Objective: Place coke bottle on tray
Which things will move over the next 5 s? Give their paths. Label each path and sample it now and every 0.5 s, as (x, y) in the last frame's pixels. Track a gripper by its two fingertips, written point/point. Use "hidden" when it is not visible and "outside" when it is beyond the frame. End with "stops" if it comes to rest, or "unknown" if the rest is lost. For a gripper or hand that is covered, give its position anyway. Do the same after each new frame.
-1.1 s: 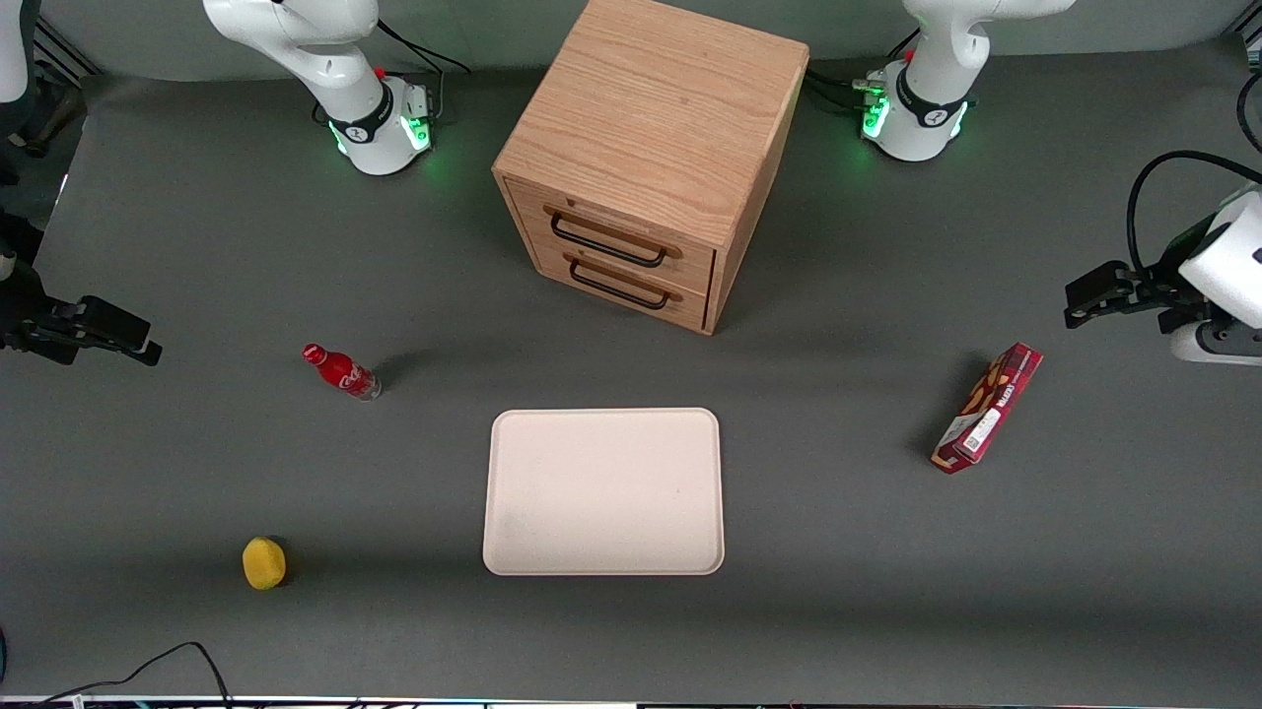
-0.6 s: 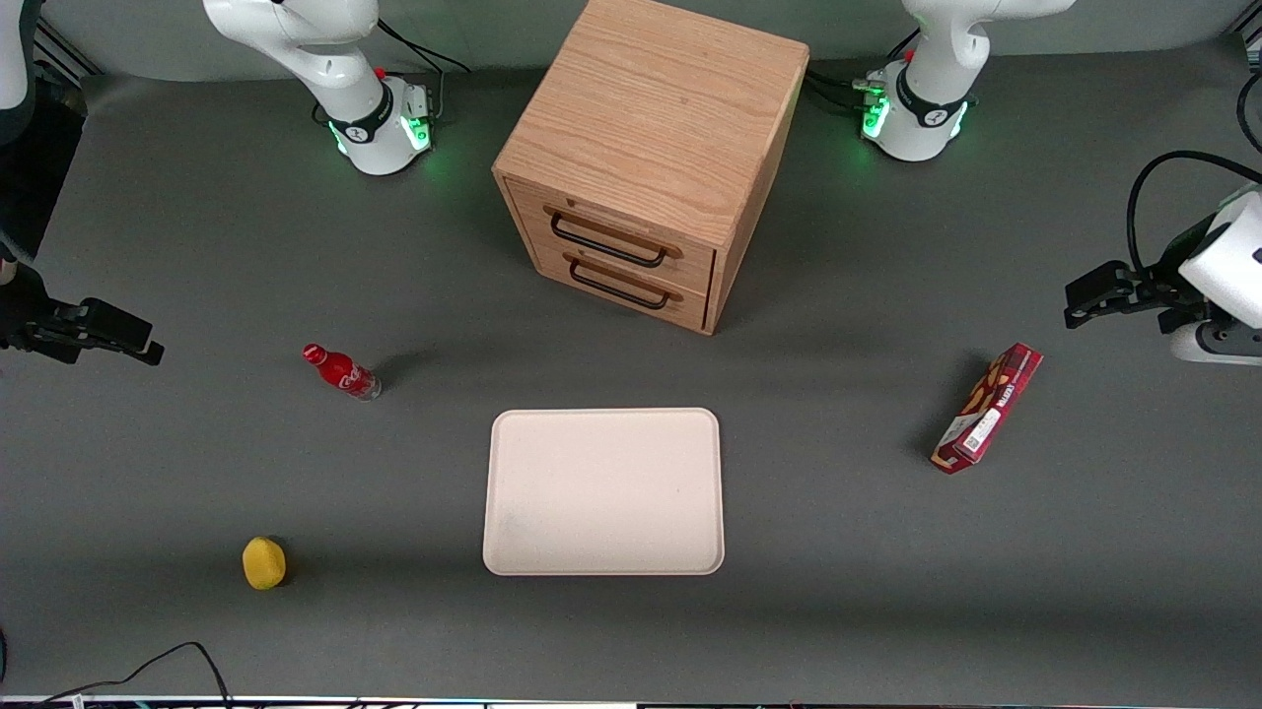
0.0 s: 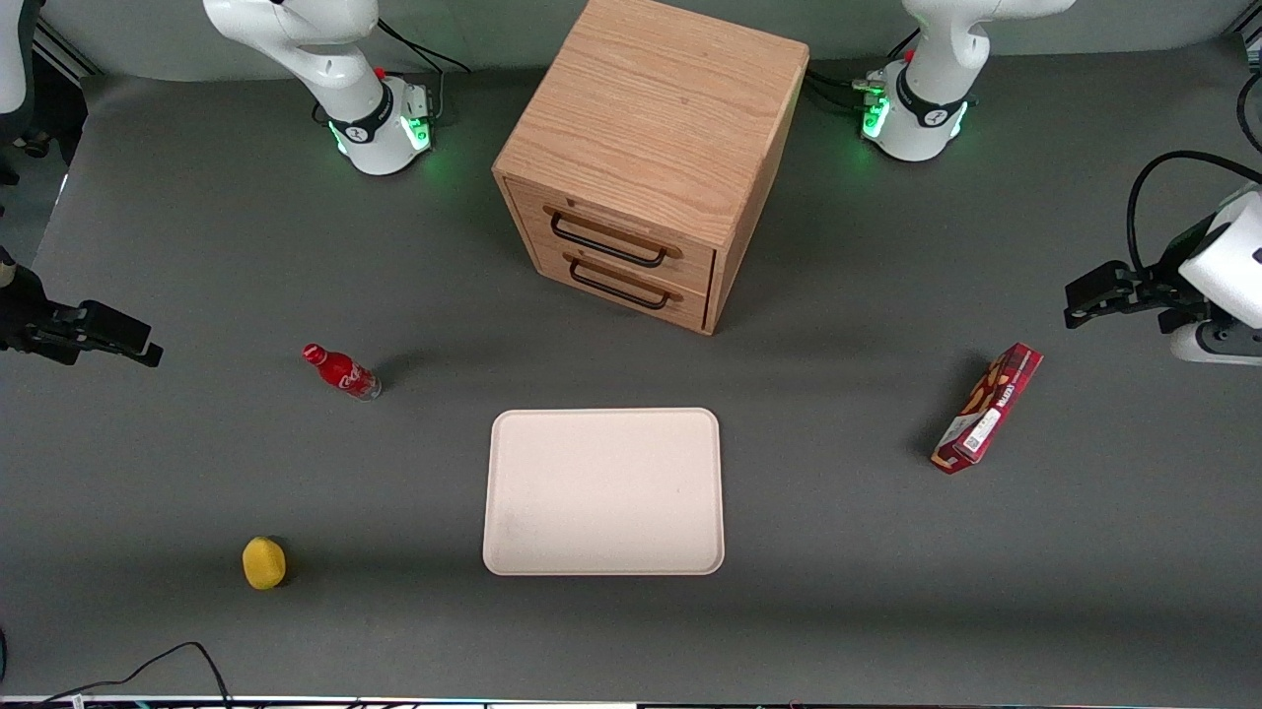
red coke bottle: (345, 372) (345, 372) (345, 372) (345, 372) (345, 372) (345, 372) (345, 372) (345, 372) (346, 373) (353, 376) (389, 399)
gripper: (81, 357)/(156, 359) (81, 357)/(156, 359) (81, 357)/(156, 359) (161, 365)/(228, 364) (236, 370)/(295, 368) (285, 355)/(330, 354) (293, 351)/(332, 350) (298, 353)/(334, 353) (304, 357)/(331, 357) (310, 360)/(328, 360) (343, 385)/(363, 385)

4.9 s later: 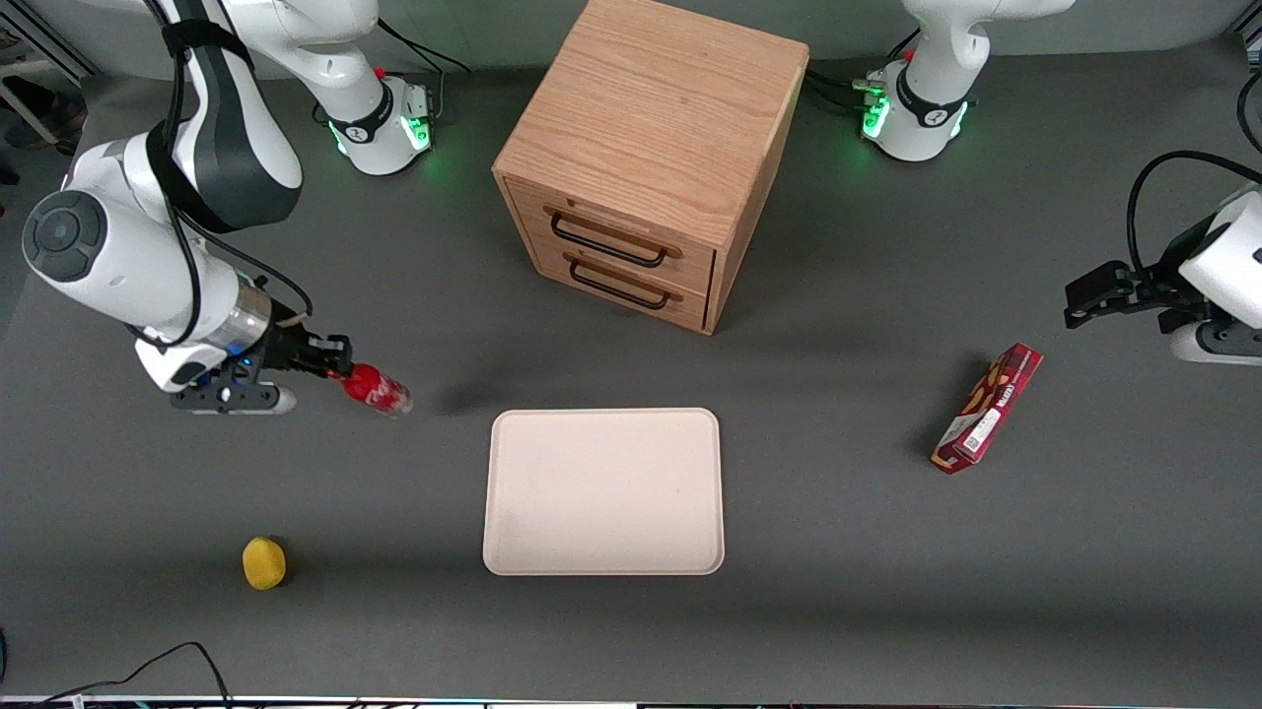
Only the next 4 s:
red coke bottle: (373, 388) (483, 465) (508, 505) (505, 517) stops
gripper: (331, 373)/(351, 373) (445, 454)/(465, 453) (477, 491)/(497, 491) (475, 504)/(495, 504) (449, 501)/(507, 502) (334, 446)/(405, 452) (194, 387)/(266, 392) (79, 336)/(154, 335) (75, 328)/(152, 326)

